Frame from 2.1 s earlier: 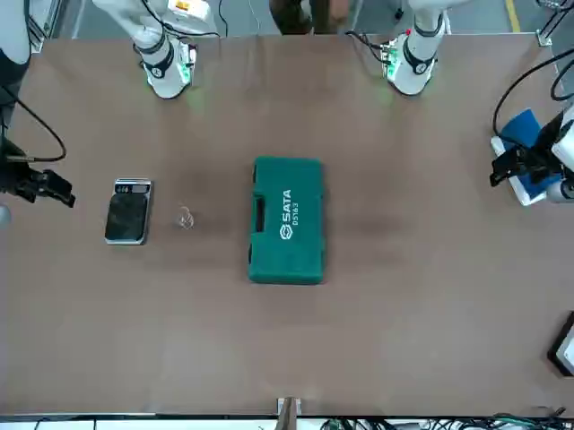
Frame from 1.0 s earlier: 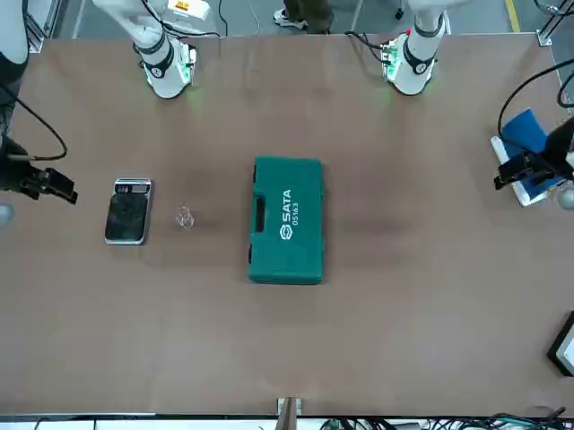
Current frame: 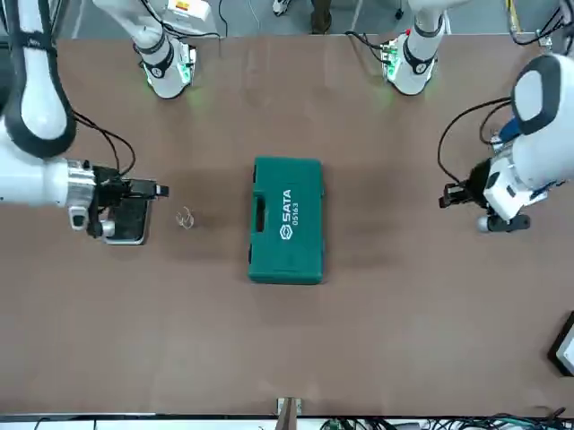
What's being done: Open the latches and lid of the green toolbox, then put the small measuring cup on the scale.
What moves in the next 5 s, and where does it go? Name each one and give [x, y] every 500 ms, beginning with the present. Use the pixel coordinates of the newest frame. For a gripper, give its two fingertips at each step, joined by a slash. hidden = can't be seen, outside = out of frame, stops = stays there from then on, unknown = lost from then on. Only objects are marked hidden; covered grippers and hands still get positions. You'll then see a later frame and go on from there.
green toolbox: [286, 220] [286, 220] [286, 220] [286, 220] [286, 220] [286, 220] [287, 220] [290, 220] [293, 220] [296, 217] [298, 216]
left gripper: [168, 196]/[169, 188] [196, 201]/[196, 193] [226, 218]/[237, 208] [238, 219]/[246, 210] [249, 220]/[255, 211] [254, 219]/[257, 212] [253, 221]/[257, 215] [256, 219]/[260, 213] [260, 216]/[263, 211] [271, 205]/[273, 199] [284, 188]/[286, 181]
right gripper: [440, 207]/[439, 199] [412, 208]/[411, 200] [396, 219]/[395, 211] [388, 221]/[387, 214] [381, 224]/[380, 217] [382, 225]/[381, 217] [379, 223]/[378, 216] [373, 220]/[372, 213] [366, 218]/[365, 210] [361, 214]/[360, 206] [359, 211]/[357, 203]

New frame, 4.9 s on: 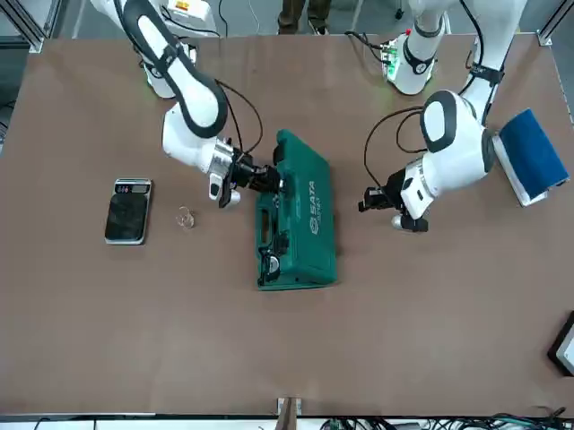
green toolbox: [298, 216] [299, 215] [299, 215] [300, 215] [316, 218] [317, 218] [318, 218] [320, 218] [322, 218] [325, 218] [327, 219]
left gripper: [281, 190]/[283, 184] [295, 179]/[298, 170] [308, 173]/[312, 166] [318, 176]/[324, 168] [337, 168]/[343, 160] [329, 185]/[338, 175] [290, 223]/[300, 207] [227, 258]/[244, 243] [167, 233]/[191, 220] [121, 187]/[141, 183] [100, 160]/[117, 166]
right gripper: [360, 211]/[358, 203] [356, 208]/[354, 200] [351, 199]/[349, 191] [355, 194]/[353, 186] [357, 193]/[355, 185] [357, 193]/[355, 185] [359, 193]/[357, 185] [362, 194]/[361, 186] [367, 195]/[365, 187] [374, 197]/[372, 189] [381, 201]/[379, 193]

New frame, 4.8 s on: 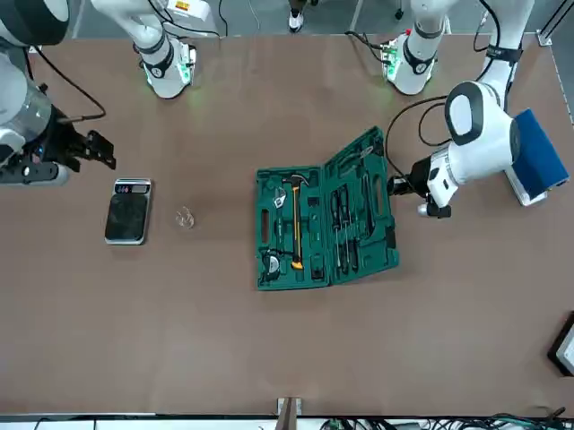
left gripper: [100, 161]/[116, 167] [100, 158]/[118, 165] [149, 184]/[165, 187] [167, 199]/[185, 206] [176, 209]/[195, 214] [182, 215]/[200, 219] [181, 216]/[198, 219] [180, 219]/[195, 218] [180, 221]/[193, 218] stops
right gripper: [378, 199]/[377, 191] [384, 204]/[382, 196] [387, 209]/[386, 201] [388, 212]/[387, 204] [387, 215]/[385, 208] [387, 217]/[385, 210] [388, 218]/[386, 211] [390, 219]/[388, 211] [400, 219]/[400, 212] [429, 217]/[428, 209] [455, 213]/[454, 205]

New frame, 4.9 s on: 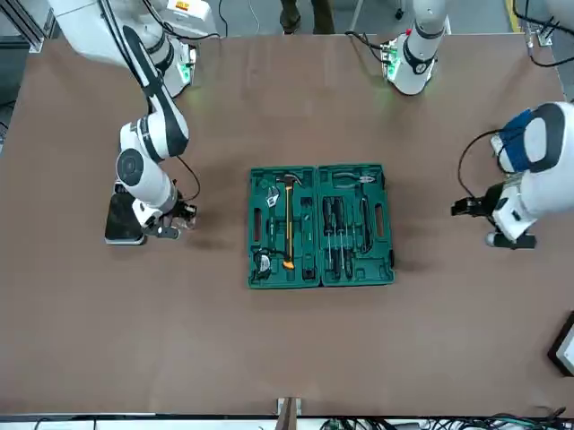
small clear measuring cup: [186, 219] [165, 212] [142, 207] [127, 211] [126, 214] [127, 215] [128, 216] [130, 218] [129, 217] stops
left gripper: [181, 221]/[193, 218] [161, 214]/[172, 210] [137, 208]/[149, 203] [122, 213]/[133, 207] [121, 215]/[132, 209] [122, 216]/[132, 210] [122, 217]/[134, 209] [121, 218]/[137, 206] [110, 211]/[128, 201] [101, 193]/[121, 192] [64, 174]/[78, 182]
right gripper: [451, 215]/[451, 208] [469, 203]/[468, 195] [485, 189]/[482, 180] [487, 175]/[483, 166] [484, 171]/[481, 162] [481, 169]/[478, 160] [479, 168]/[476, 159] [479, 170]/[476, 161] [483, 175]/[480, 166] stops

